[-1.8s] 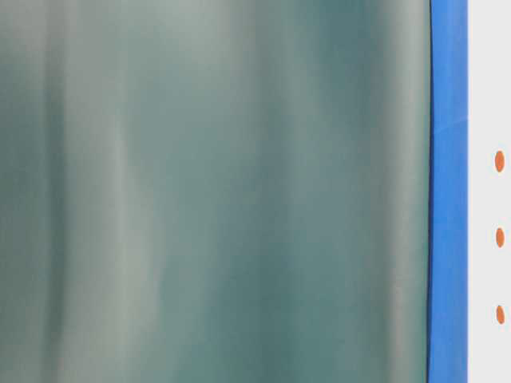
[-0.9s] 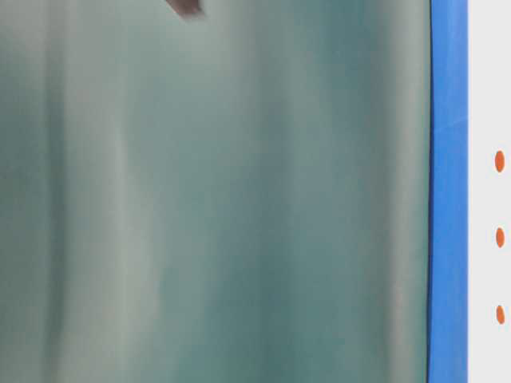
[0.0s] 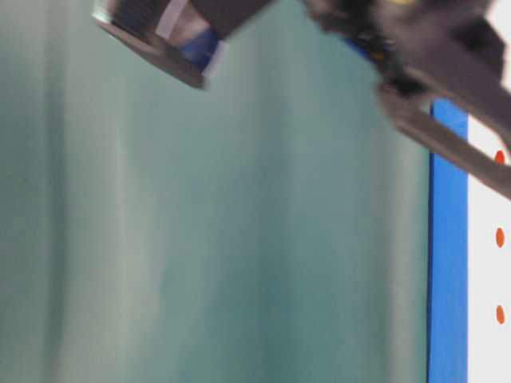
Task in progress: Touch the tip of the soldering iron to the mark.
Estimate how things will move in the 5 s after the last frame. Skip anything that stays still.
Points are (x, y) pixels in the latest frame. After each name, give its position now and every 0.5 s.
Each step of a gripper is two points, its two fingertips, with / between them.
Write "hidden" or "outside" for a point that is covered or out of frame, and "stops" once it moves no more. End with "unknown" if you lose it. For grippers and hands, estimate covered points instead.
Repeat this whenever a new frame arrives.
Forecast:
red-handled soldering iron: hidden hidden hidden hidden (450, 247) (311, 218) (320, 208) (333, 199) (341, 189) (365, 173) (373, 168)
black robot gripper: (509, 191)/(509, 215) outside outside outside (490, 204)/(479, 212) (348, 177)/(341, 191) (348, 176)/(341, 187) (351, 176)/(345, 184) (356, 168)/(351, 174) (378, 149)/(372, 156) (384, 143)/(378, 150)

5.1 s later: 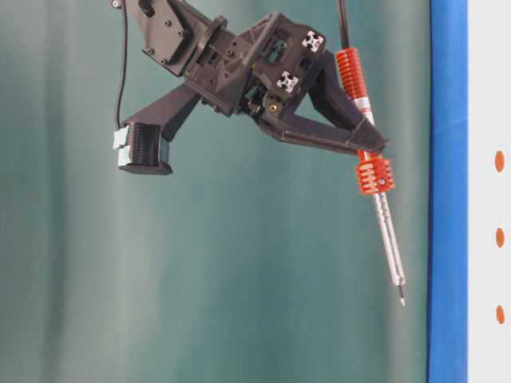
red-handled soldering iron: (373, 168) (373, 168) (388, 170) (428, 177) (456, 183) (461, 185) (461, 185) (460, 184) (406, 185) (344, 191) (340, 147)
black robot gripper: (384, 143)/(378, 150) (384, 143)/(378, 150) (399, 144)/(394, 152) (440, 152)/(434, 159) (467, 158)/(461, 165) (474, 160)/(467, 166) (474, 160)/(467, 166) (473, 158)/(466, 165) (418, 160)/(412, 167) (357, 166)/(351, 173) (352, 122)/(347, 129)

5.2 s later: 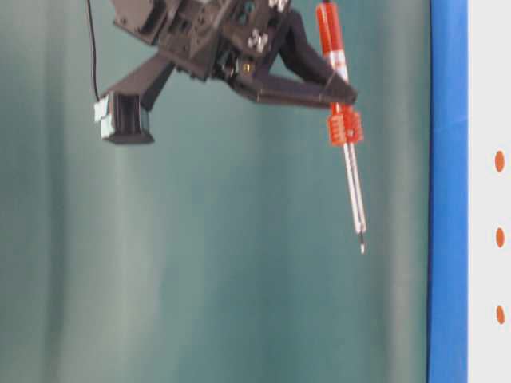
red-handled soldering iron: (344, 120) (347, 99) (347, 99) (351, 99) (375, 98) (419, 102) (459, 106) (467, 106) stops
black robot gripper: (355, 94)/(350, 101) (359, 70)/(353, 78) (359, 70)/(353, 78) (363, 70)/(358, 78) (387, 70)/(381, 77) (430, 72)/(424, 80) (472, 75)/(466, 83) (480, 75)/(473, 83) stops

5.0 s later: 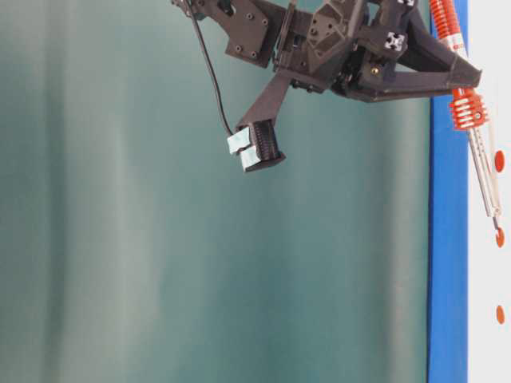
red-handled soldering iron: (467, 106) (396, 114) (330, 112) (334, 79) (338, 36) (338, 23) (345, 25) (383, 36) (420, 38) (457, 41) (472, 41)
black robot gripper: (480, 75)/(473, 83) (409, 85)/(403, 93) (341, 83)/(335, 91) (345, 47)/(340, 55) (348, 3)/(343, 8) (347, 0)/(342, 0) (354, 0)/(349, 1) (392, 0)/(386, 5) (430, 2)/(424, 8) (469, 3)/(462, 11) (485, 3)/(479, 11)

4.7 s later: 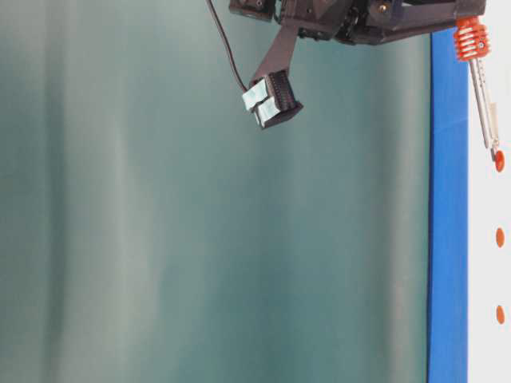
red-handled soldering iron: (472, 42) (473, 40) (474, 38) (474, 37) (425, 42) (340, 45) (331, 25) (351, 30) (389, 73) (420, 164) (437, 255)
black robot gripper: (485, 4)/(478, 12) (485, 2)/(479, 10) (486, 1)/(480, 8) (486, 0)/(480, 7) (438, 4)/(431, 12) (353, 8)/(348, 16) (348, 3)/(341, 6) outside (445, 22)/(434, 34) (460, 105)/(448, 115) (480, 215)/(466, 223)

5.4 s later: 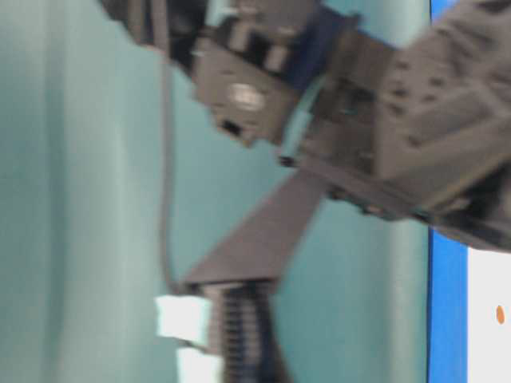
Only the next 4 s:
black robot gripper: outside outside outside outside (504, 221)/(496, 222) (482, 227)/(447, 230) outside outside outside

